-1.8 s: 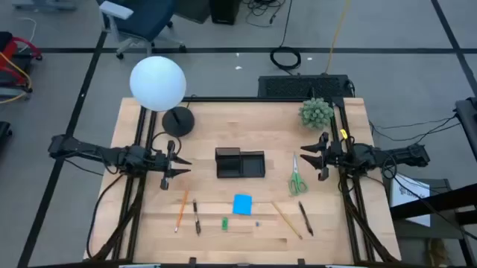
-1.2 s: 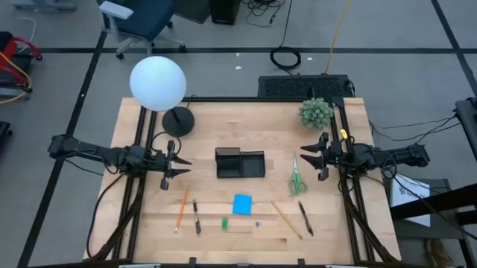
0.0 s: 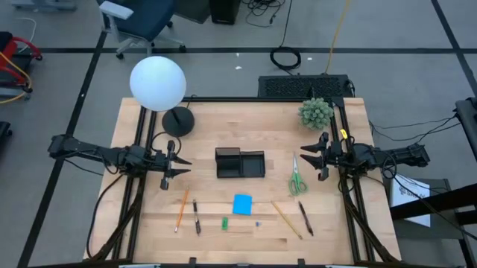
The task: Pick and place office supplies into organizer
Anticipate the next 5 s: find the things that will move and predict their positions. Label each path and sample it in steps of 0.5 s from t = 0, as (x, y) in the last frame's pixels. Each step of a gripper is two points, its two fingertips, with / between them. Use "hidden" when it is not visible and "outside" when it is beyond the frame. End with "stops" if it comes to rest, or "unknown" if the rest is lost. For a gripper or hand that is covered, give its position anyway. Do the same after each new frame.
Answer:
robot's right gripper: (298, 157)/(298, 151) (298, 157)/(298, 151) (298, 157)/(298, 151) (298, 157)/(298, 151) (298, 157)/(298, 151) (298, 156)/(298, 151) (325, 133)/(320, 131) (327, 123)/(323, 119) (300, 123)/(298, 117) (282, 134)/(283, 128) (277, 154)/(279, 149)

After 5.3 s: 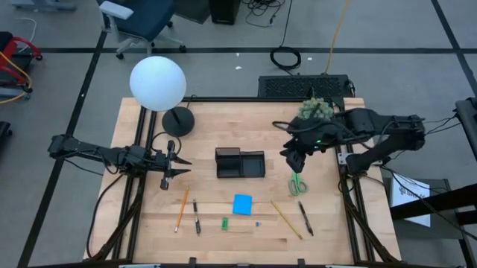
robot's right gripper: (280, 155)/(284, 149) (285, 173)/(289, 166) (279, 185)/(284, 180) (287, 199)/(292, 194) (282, 213)/(285, 207) (282, 213)/(285, 206) (274, 212)/(278, 207) (274, 207)/(279, 202) (280, 213)/(285, 208) (287, 221)/(292, 216) (290, 226)/(294, 221)

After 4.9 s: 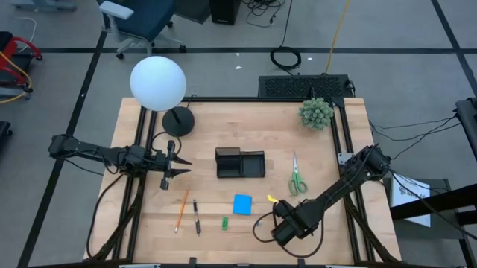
yellow pencil: (287, 220) (287, 220) (287, 220) (287, 220) (287, 220) (287, 220) (287, 220) (287, 220) (286, 220) (284, 217) (282, 211)
robot's right gripper: (291, 225)/(296, 220) (289, 225)/(294, 220) (291, 226)/(296, 221) (289, 227)/(294, 222) (290, 226)/(293, 224) (290, 225)/(291, 225) (290, 225)/(291, 224) (290, 225)/(290, 224) (290, 225)/(290, 225) (289, 223)/(289, 223) (285, 219)/(285, 219)

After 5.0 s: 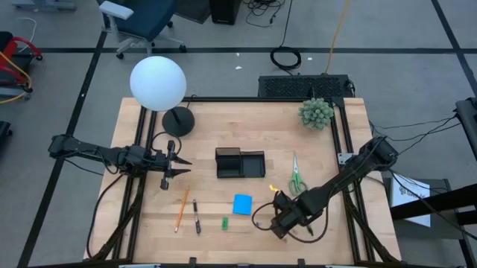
yellow pencil: (282, 211) (269, 199) (251, 187) (236, 176) (230, 170) (228, 166) (225, 160) (224, 156) (224, 156) (225, 157) (227, 159)
robot's left gripper: (192, 165)/(191, 171) (192, 165)/(191, 171) (192, 165)/(191, 171) (192, 165)/(191, 171) (191, 163)/(189, 166) (185, 159)/(181, 161) (186, 150)/(184, 156) (199, 151)/(197, 158) (198, 143)/(196, 151) (207, 138)/(205, 148) (214, 143)/(213, 152)
robot's right gripper: (285, 219)/(285, 219) (272, 205)/(272, 205) (247, 198)/(247, 198) (234, 185)/(234, 185) (230, 178)/(230, 178) (228, 173)/(228, 173) (225, 167)/(225, 167) (225, 164)/(225, 164) (226, 165)/(226, 165) stops

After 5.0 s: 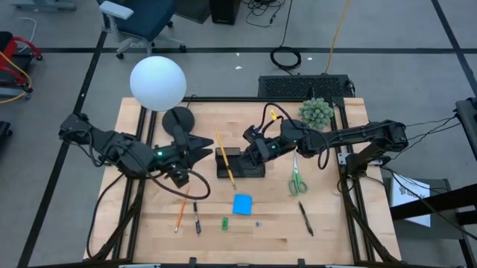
yellow pencil: (227, 159) (227, 160) (228, 163) (227, 163) (227, 163) (227, 163) (227, 164) (224, 162) (218, 158) (210, 147) (201, 133)
robot's left gripper: (214, 143)/(213, 152) (221, 151)/(218, 159) (228, 146)/(225, 153) (233, 153)/(230, 159) (234, 153)/(233, 157) (233, 155)/(233, 155) (233, 154)/(233, 154) (231, 151)/(231, 151) (224, 148)/(224, 148) (216, 140)/(216, 140) (209, 131)/(209, 131)
robot's right gripper: (228, 168)/(228, 168) (229, 168)/(229, 168) (230, 172)/(230, 172) (230, 171)/(230, 171) (230, 172)/(230, 172) (230, 172)/(230, 172) (230, 172)/(230, 172) (229, 167)/(229, 167) (228, 162)/(228, 162) (230, 153)/(230, 153) (238, 138)/(238, 138)

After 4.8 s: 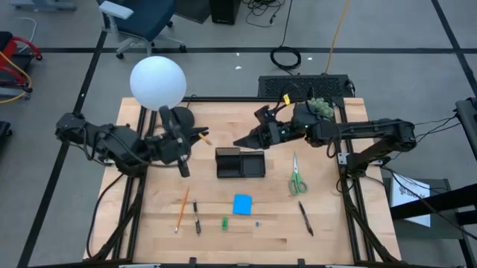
yellow pencil: (200, 135) (203, 129) (208, 125) (213, 124) (213, 124) (213, 124) (213, 126) (217, 131) (223, 136) (227, 141) (230, 145)
robot's left gripper: (209, 132)/(209, 132) (212, 131)/(212, 131) (216, 125)/(216, 125) (222, 130)/(222, 130) (222, 128)/(222, 128) (224, 127)/(224, 127) (221, 129)/(221, 129) (222, 134)/(222, 134) (231, 141)/(231, 141) (234, 144)/(234, 144) (236, 147)/(236, 147)
robot's right gripper: (234, 142)/(234, 142) (244, 133)/(244, 133) (249, 128)/(249, 128) (248, 127)/(248, 127) (248, 127)/(248, 127) (248, 128)/(248, 128) (248, 126)/(248, 126) (248, 121)/(248, 121) (248, 121)/(248, 121) (246, 127)/(246, 127) (247, 126)/(247, 126)

